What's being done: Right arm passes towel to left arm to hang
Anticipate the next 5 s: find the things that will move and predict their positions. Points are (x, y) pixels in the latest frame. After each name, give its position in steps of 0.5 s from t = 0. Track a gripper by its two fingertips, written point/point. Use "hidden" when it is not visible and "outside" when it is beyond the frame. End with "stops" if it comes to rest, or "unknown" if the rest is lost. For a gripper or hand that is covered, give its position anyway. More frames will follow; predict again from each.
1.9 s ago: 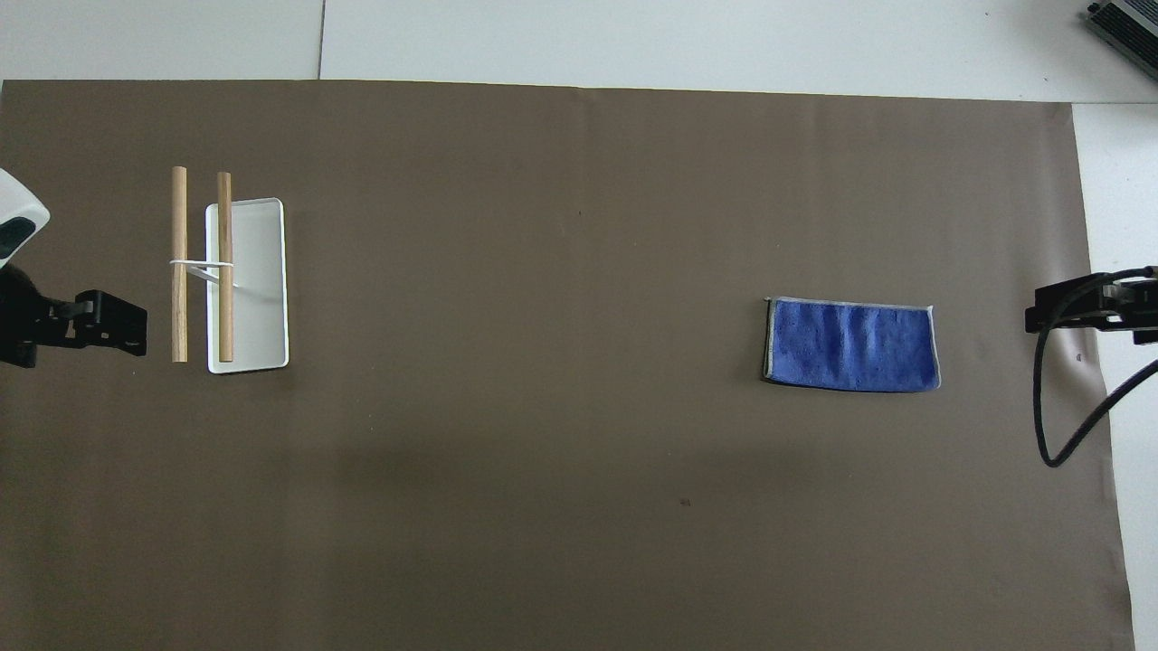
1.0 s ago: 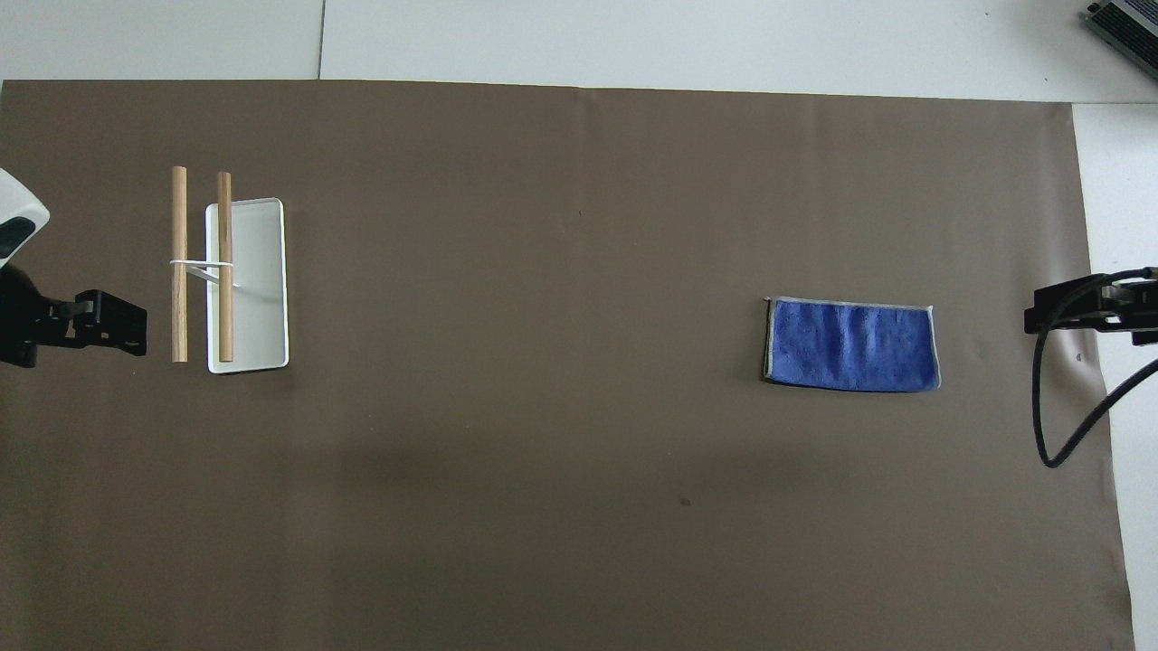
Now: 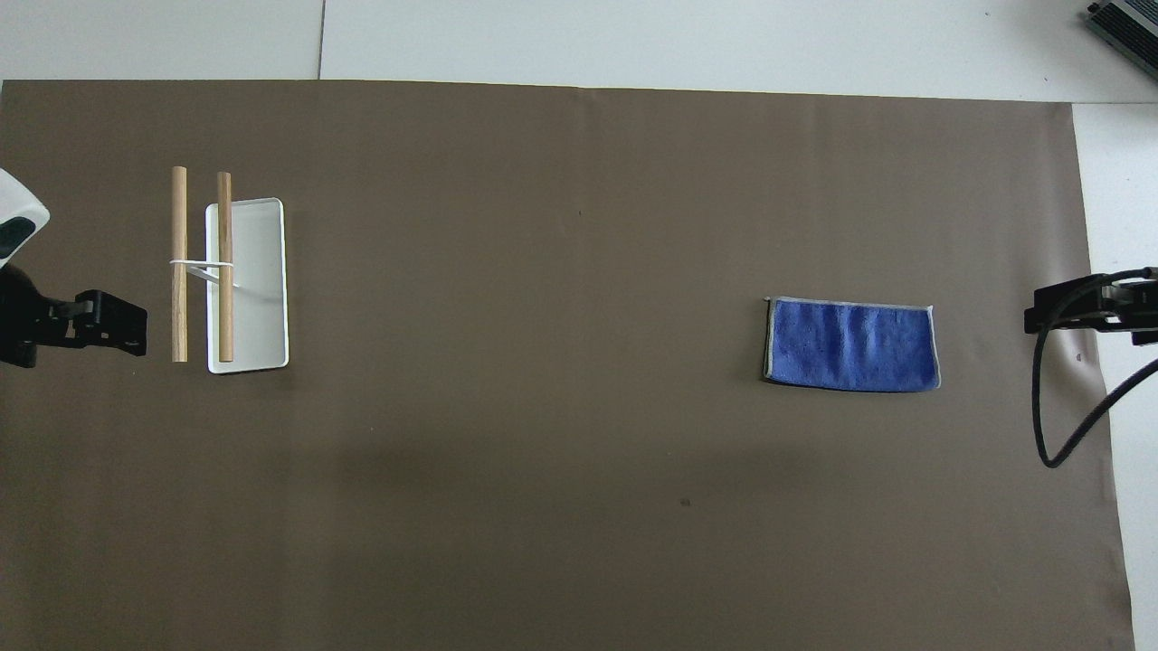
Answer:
blue towel: (852, 344) (852, 344) (852, 344) (852, 344) (852, 344) (852, 344) (849, 342) (833, 334) (793, 305) (726, 281) (647, 269)
robot's right gripper: (1134, 333)/(1033, 321) (1100, 315)/(1006, 304) (993, 314)/(916, 307) (931, 330)/(864, 327) (907, 335)/(844, 334) (894, 341)/(834, 342) (878, 341)/(844, 342) (842, 334)/(839, 334) (812, 301)/(809, 301) (745, 267)/(743, 266) (668, 253)/(666, 251)

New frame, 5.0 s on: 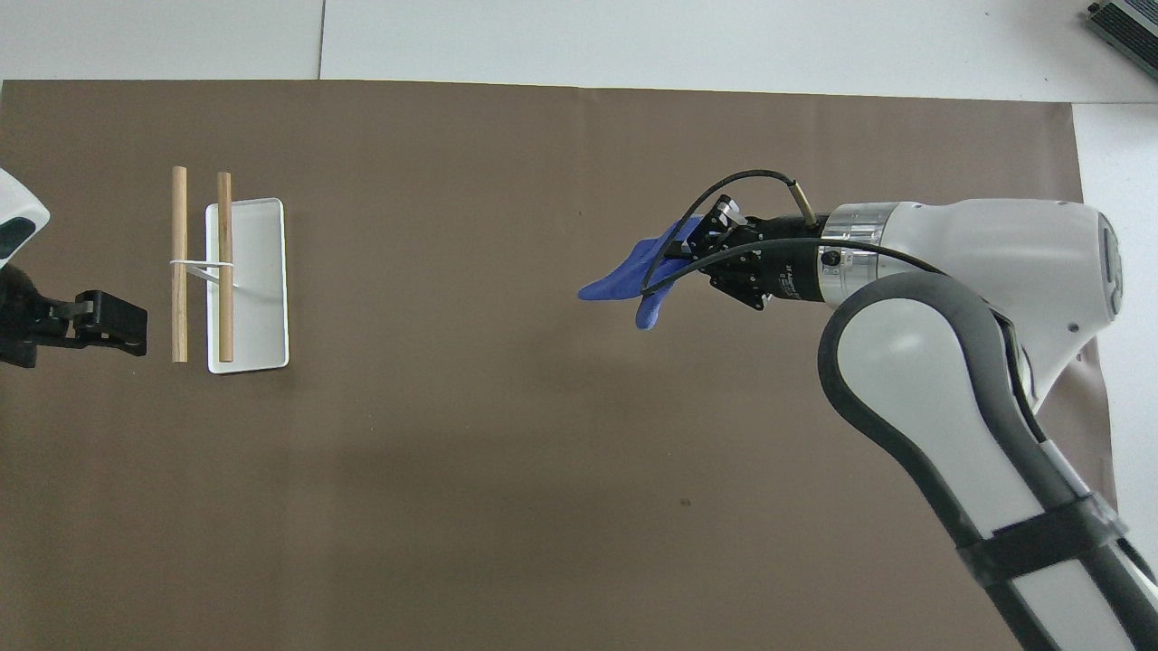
blue towel: (650, 269) (567, 248) (489, 246) (444, 243) (414, 237) (413, 237) (413, 237) (413, 237) (414, 237) (404, 247) (381, 254)
robot's left gripper: (137, 344)/(33, 354) (138, 343)/(35, 354) (201, 255)/(128, 313) (276, 222)/(228, 300) (357, 209)/(324, 295) (369, 178)/(347, 266) (367, 178)/(354, 255) (377, 190)/(369, 243) (379, 217)/(379, 219) (376, 216)/(376, 218) (354, 209)/(353, 211)
robot's right gripper: (670, 254)/(669, 251) (600, 226)/(600, 223) (533, 230)/(533, 226) (494, 232)/(495, 228) (464, 226)/(465, 222) (464, 225)/(465, 221) (463, 224)/(464, 220) (463, 224)/(464, 220) (463, 224)/(464, 220) (470, 238)/(481, 193) (557, 241)/(534, 166)

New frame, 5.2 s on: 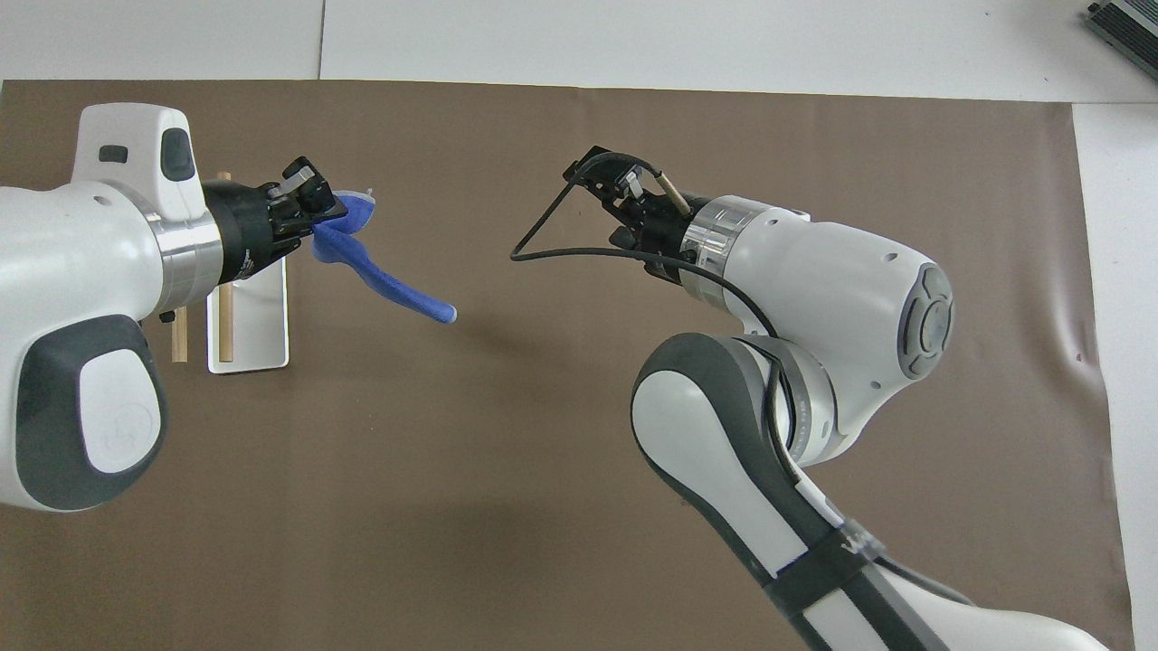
blue towel: (365, 255) (342, 260) (307, 252) (265, 224) (249, 216) (242, 203) (296, 231) (273, 231) (264, 234) (234, 245) (216, 260)
robot's left gripper: (338, 207)/(337, 208) (295, 211)/(294, 212) (284, 212)/(282, 213) (239, 193)/(238, 194) (223, 176)/(221, 177) (221, 164)/(219, 164) (280, 198)/(278, 197) (251, 201)/(249, 200) (243, 199)/(241, 198) (204, 199)/(203, 198) (167, 213)/(166, 212)
robot's right gripper: (612, 230)/(571, 171) (747, 226)/(683, 201) (888, 237)/(810, 220) (1057, 272)/(966, 257) outside/(1074, 295) (1148, 326)/(1050, 313) stops

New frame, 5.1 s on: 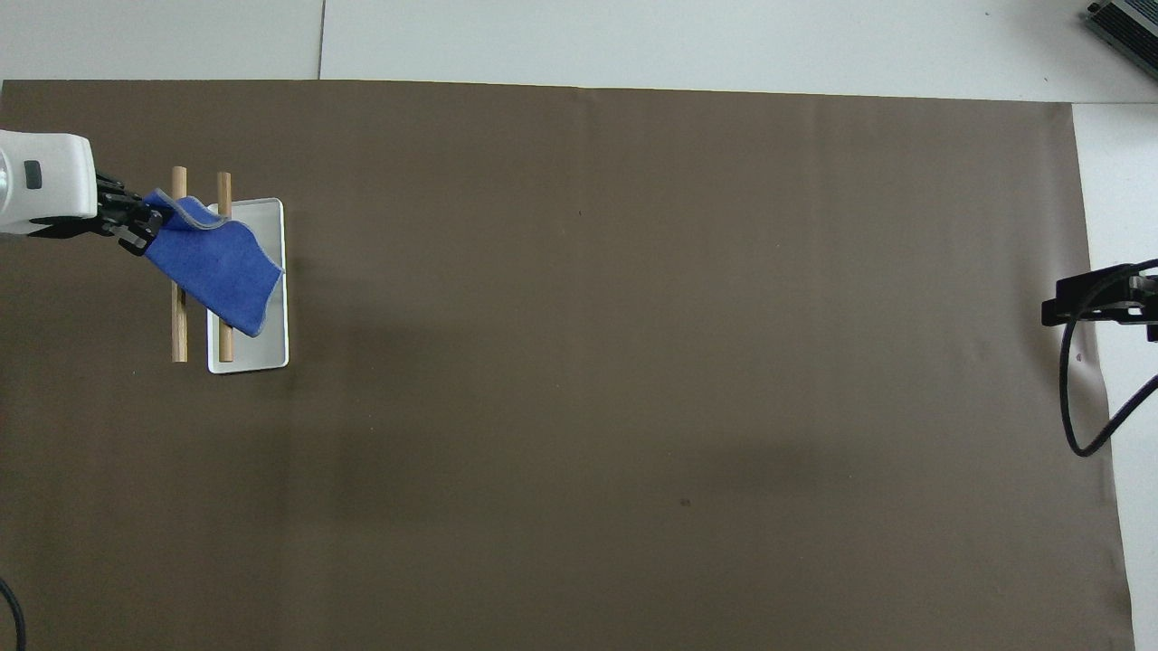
blue towel: (214, 262) (196, 265) (184, 270) (191, 273) (199, 272) (201, 268) (199, 265) (197, 266) (204, 269) stops
robot's left gripper: (165, 215)/(164, 214) (119, 224)/(118, 223) (109, 245)/(108, 244) (129, 258)/(128, 257) (153, 255)/(152, 254) (163, 240)/(161, 239) (151, 233)/(150, 232) (145, 235)/(141, 232) (159, 247)/(127, 220) (166, 247)/(133, 221) (180, 240)/(141, 231)

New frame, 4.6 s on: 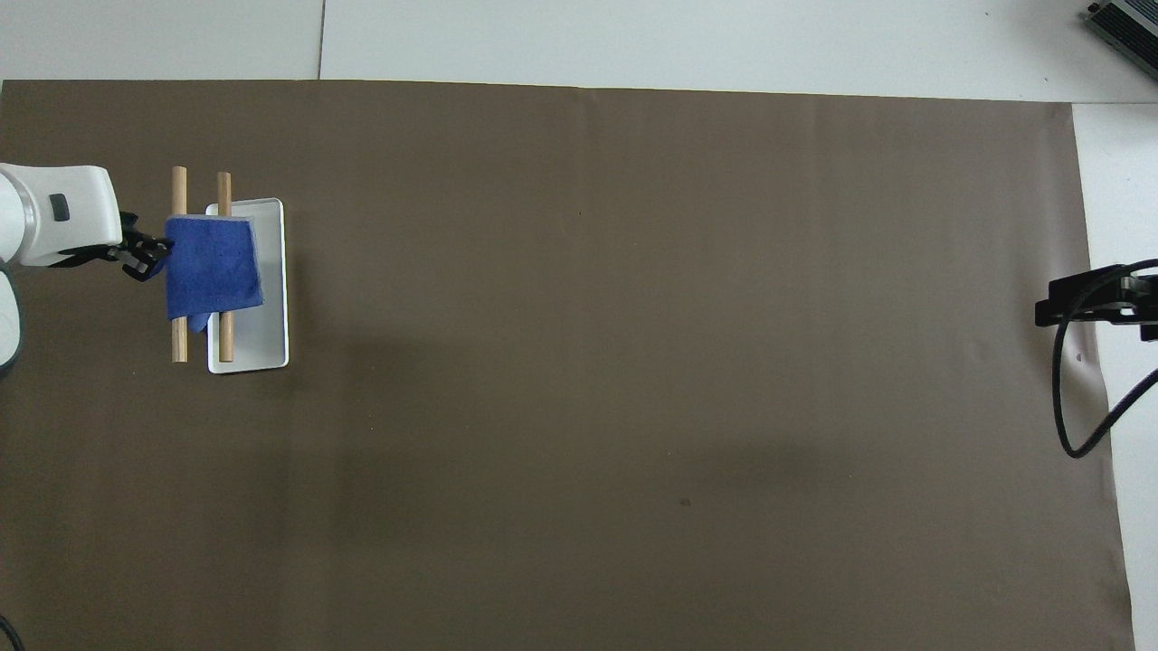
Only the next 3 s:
robot's left gripper: (167, 246)/(132, 223) (181, 239)/(143, 235) (155, 250)/(109, 251) (129, 271)/(79, 271) (125, 286)/(48, 280) (110, 294)/(3, 285) (106, 290)/outside

